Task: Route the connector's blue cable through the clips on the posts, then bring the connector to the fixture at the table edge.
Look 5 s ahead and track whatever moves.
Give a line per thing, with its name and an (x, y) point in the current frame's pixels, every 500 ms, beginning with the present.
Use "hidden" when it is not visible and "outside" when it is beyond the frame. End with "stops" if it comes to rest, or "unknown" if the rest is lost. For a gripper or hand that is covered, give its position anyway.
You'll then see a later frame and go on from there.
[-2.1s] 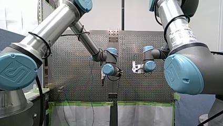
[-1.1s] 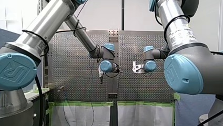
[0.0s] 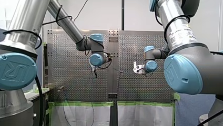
blue cable with connector: (93, 87) (92, 87) (92, 87) (92, 87) (92, 87) (92, 87) (92, 84) (94, 81) (95, 78) (96, 77) (96, 76)
robot's left gripper: (109, 57) (105, 51) (100, 59) (96, 73) (92, 77) (94, 74) (93, 74) (93, 74) (93, 74) stops
robot's right gripper: (143, 71) (143, 71) (143, 71) (143, 71) (143, 71) (144, 71) (147, 63) (153, 53) (159, 52) (164, 50) (164, 49)

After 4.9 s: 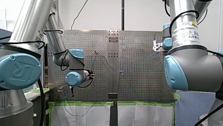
robot's right gripper: (165, 49) (164, 50) (165, 53) stops

